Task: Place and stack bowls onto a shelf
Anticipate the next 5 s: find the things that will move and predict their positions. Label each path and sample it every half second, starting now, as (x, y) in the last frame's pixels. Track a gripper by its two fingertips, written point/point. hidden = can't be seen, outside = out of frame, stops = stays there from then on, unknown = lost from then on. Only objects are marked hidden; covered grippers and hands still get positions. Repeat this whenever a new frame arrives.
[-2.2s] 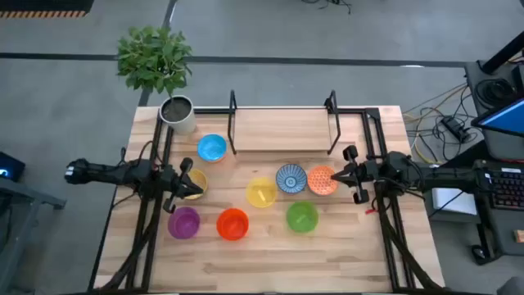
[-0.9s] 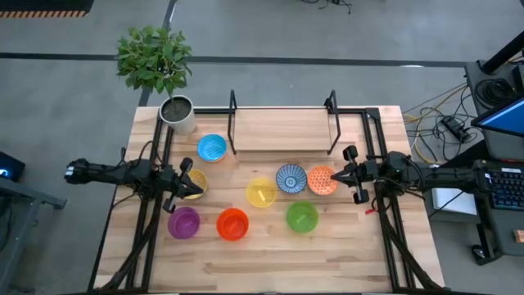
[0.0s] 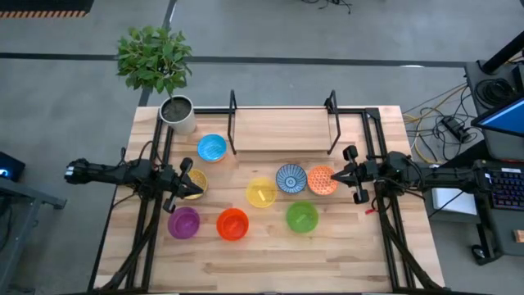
robot's left gripper: (203, 192)/(203, 192) (201, 190)/(201, 190) (197, 185)/(197, 185) (203, 182)/(203, 182) (208, 180)/(208, 180) (213, 179)/(213, 179) (217, 180)/(217, 180) (217, 180)/(217, 180) (217, 180)/(217, 180) (220, 181)/(220, 181) (222, 181)/(222, 181)
robot's right gripper: (327, 179)/(327, 179) (328, 177)/(328, 177) (316, 164)/(316, 164) (304, 168)/(304, 168) (333, 179)/(333, 179) (326, 187)/(326, 186) (313, 196)/(316, 191) (309, 194)/(312, 189) (313, 191)/(313, 191) (313, 186)/(313, 185) (294, 161)/(294, 161)

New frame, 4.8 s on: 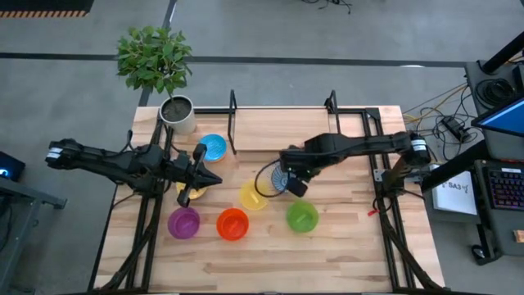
translucent yellow bowl: (255, 195) (255, 195) (255, 195) (255, 195) (255, 195) (255, 195) (255, 195) (255, 195) (255, 195) (255, 195) (257, 177)
robot's left gripper: (222, 181)/(222, 181) (222, 181)/(222, 181) (222, 181)/(222, 181) (222, 181)/(222, 181) (227, 178)/(227, 178) (240, 195)/(240, 195) (246, 209)/(246, 209) (252, 209)/(251, 217) (252, 206)/(252, 214) (254, 210)/(254, 211) (262, 199)/(262, 199)
robot's right gripper: (300, 172)/(300, 171) (299, 143)/(299, 143) (303, 137)/(303, 136) (298, 136)/(300, 132) (284, 133)/(286, 128) (287, 178)/(287, 173) (296, 187)/(295, 181) (298, 192)/(297, 185) stops

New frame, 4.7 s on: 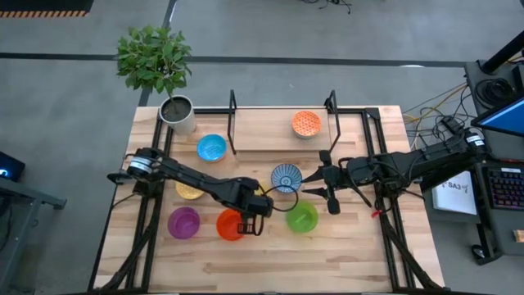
translucent yellow bowl: (255, 195) (258, 164) (261, 134) (262, 123) stops
blue patterned bowl: (287, 178) (287, 178) (287, 178) (287, 178) (287, 178) (287, 178) (287, 178) (287, 178) (287, 177) (285, 169) (288, 146)
robot's left gripper: (255, 210)/(255, 210) (266, 181)/(266, 181) (265, 132)/(265, 132) (263, 134)/(263, 134) (262, 132)/(262, 135) (264, 145)/(264, 149) (262, 164)/(261, 169) (237, 163)/(237, 168) (220, 153)/(220, 158) stops
robot's right gripper: (302, 190)/(301, 183) (302, 191)/(301, 183) (303, 191)/(301, 183) (303, 191)/(302, 184) (303, 190)/(302, 183) (299, 184)/(299, 177) (286, 186)/(287, 180) (282, 195)/(284, 189) (280, 196)/(281, 191) (280, 191)/(280, 191) (279, 152)/(279, 152)

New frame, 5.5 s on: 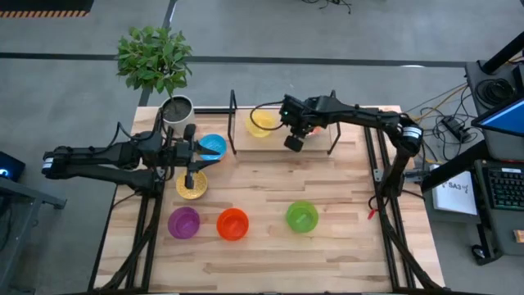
red-orange plastic bowl: (232, 224) (232, 224) (232, 224) (232, 224) (232, 224) (232, 224) (232, 224) (232, 224) (232, 224) (232, 224) (240, 214)
robot's left gripper: (220, 154)/(220, 159) (220, 154)/(220, 159) (220, 154)/(220, 159) (220, 154)/(220, 159) (221, 154)/(221, 159) (221, 154)/(221, 159) (230, 161)/(230, 165) (229, 190)/(229, 193) (229, 211)/(229, 216) (230, 205)/(230, 214) (232, 211)/(232, 211)
robot's right gripper: (295, 130)/(295, 130) (298, 132)/(298, 131) (297, 132)/(300, 127) (290, 122)/(290, 121) (302, 114)/(303, 114) (308, 114)/(308, 114) (293, 159)/(293, 159) (294, 176)/(294, 176) stops

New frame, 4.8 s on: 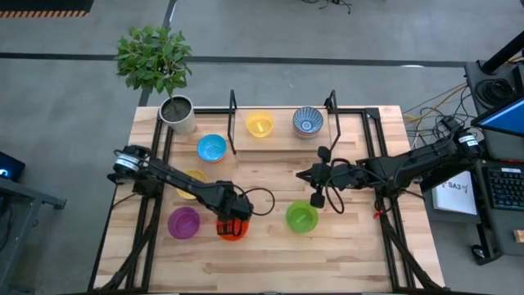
red-orange plastic bowl: (232, 225) (251, 197) (261, 119) (262, 116) (260, 116) (259, 117) stops
robot's left gripper: (229, 211)/(229, 212) (251, 179)/(251, 179) (254, 107)/(254, 107) (254, 106)/(254, 106) (252, 105)/(252, 105) (252, 105)/(253, 107) (256, 107)/(258, 110) (253, 151)/(253, 155) (217, 140)/(219, 145) (199, 138)/(200, 142) (196, 138)/(198, 142)
robot's right gripper: (296, 175)/(296, 175) (298, 179)/(298, 179) (300, 180)/(300, 180) (301, 181)/(301, 181) (301, 181)/(301, 181) (301, 180)/(301, 180) (300, 179)/(300, 179) (286, 165)/(286, 165) (260, 111)/(260, 111) (247, 104)/(247, 104) (248, 105)/(248, 105)

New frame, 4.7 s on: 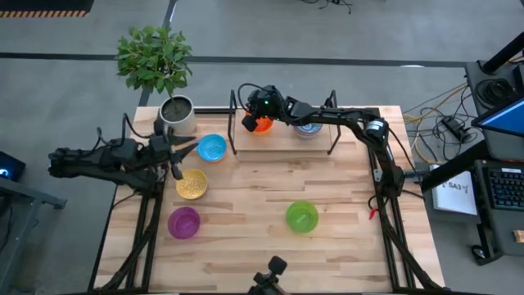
yellow patterned bowl: (192, 184) (192, 184) (192, 184) (192, 184) (192, 184) (192, 184) (192, 184) (194, 183) (200, 179) (242, 173) (273, 144)
robot's left gripper: (196, 138)/(198, 142) (196, 138)/(198, 142) (196, 138)/(198, 143) (197, 138)/(198, 142) (213, 155)/(213, 159) (204, 180)/(205, 181) (193, 185)/(198, 191) (205, 187)/(210, 193) (208, 191)/(209, 192) (245, 190)/(245, 190) (291, 154)/(291, 154)
robot's right gripper: (247, 104)/(247, 104) (249, 106)/(249, 106) (249, 105)/(249, 105) (251, 135)/(251, 135) (279, 186)/(279, 186) (293, 190)/(293, 190) (296, 190)/(296, 190) (296, 192)/(296, 192) (297, 193)/(297, 193) (302, 189)/(302, 189) (311, 193)/(311, 193)

